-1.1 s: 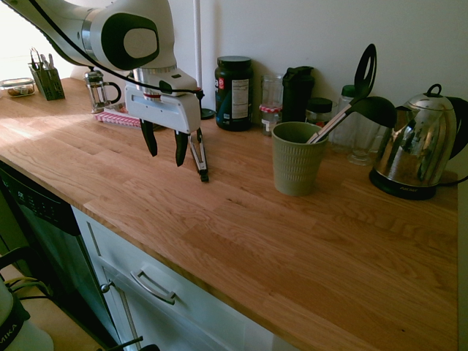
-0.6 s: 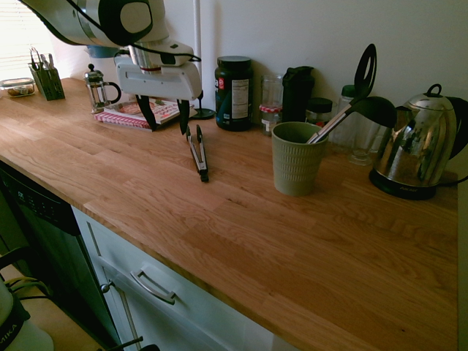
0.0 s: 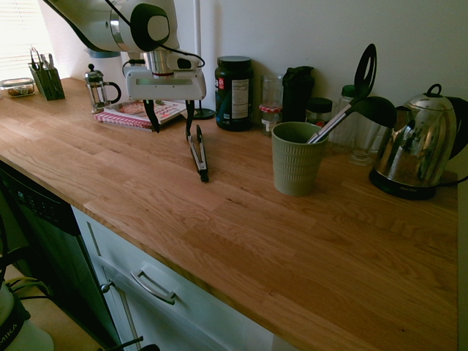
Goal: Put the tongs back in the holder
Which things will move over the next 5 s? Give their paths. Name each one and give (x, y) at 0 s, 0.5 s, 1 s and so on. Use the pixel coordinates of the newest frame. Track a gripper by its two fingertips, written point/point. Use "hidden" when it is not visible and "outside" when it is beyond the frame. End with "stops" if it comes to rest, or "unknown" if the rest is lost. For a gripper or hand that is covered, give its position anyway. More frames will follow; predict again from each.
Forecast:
black and silver tongs: (198, 152) (204, 151) (205, 151) (205, 151) (208, 151) (208, 151) (207, 151) (205, 149) (215, 123) (242, 63) (301, 29)
robot gripper: (158, 132)/(188, 132) (167, 142)/(195, 141) (174, 130)/(202, 129) (177, 142)/(205, 141) (183, 147)/(210, 144) (189, 146)/(208, 145) (195, 146)/(204, 145) (202, 144)/(205, 144) (213, 117)/(217, 117) (234, 54)/(238, 54) (292, 12)/(298, 13)

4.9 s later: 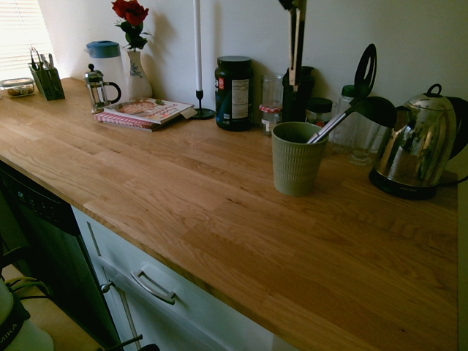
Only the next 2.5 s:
black and silver tongs: (296, 26) (328, 44) (319, 54) (309, 84) (305, 100) (315, 112)
robot gripper: (287, 9)/(293, 10) (321, 31)/(327, 33) (313, 39)/(319, 41) (302, 70)/(307, 72) (297, 85)/(303, 87) (274, 83)/(285, 87)

